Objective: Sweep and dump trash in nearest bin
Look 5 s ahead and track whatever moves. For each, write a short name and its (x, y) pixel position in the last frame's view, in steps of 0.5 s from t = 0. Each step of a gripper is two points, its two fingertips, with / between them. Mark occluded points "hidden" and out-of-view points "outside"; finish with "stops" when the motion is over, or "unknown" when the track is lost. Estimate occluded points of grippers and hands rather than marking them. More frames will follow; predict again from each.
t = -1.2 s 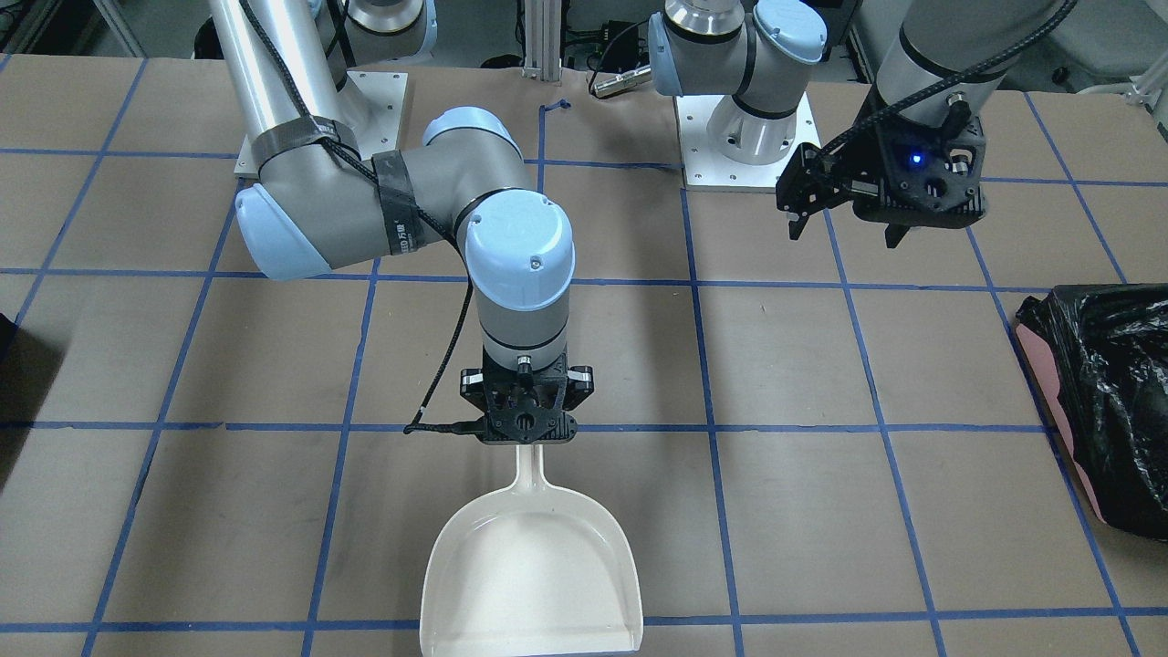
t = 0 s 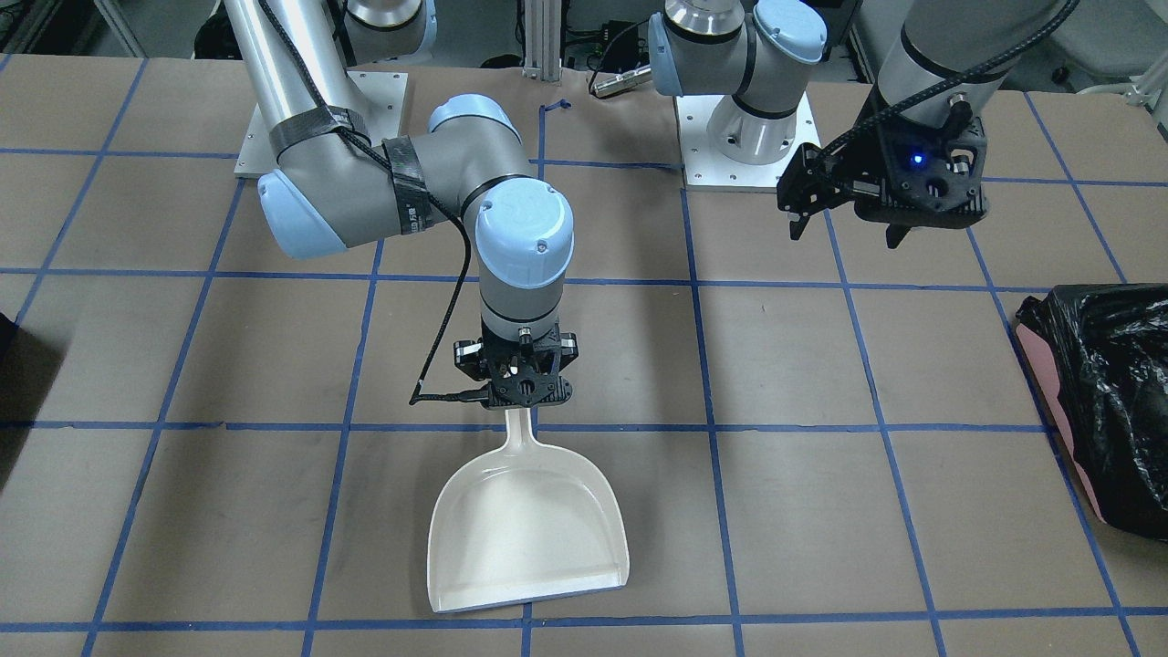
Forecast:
robot's right gripper: (527, 382)/(501, 383) (527, 384)/(501, 386) (527, 385)/(501, 387) (526, 384)/(500, 386) (526, 383)/(499, 385) (546, 385)/(482, 386) (539, 396)/(464, 400) (457, 366)/(372, 367) (417, 331)/(329, 329) (374, 317)/(284, 313) (355, 300)/(264, 296)

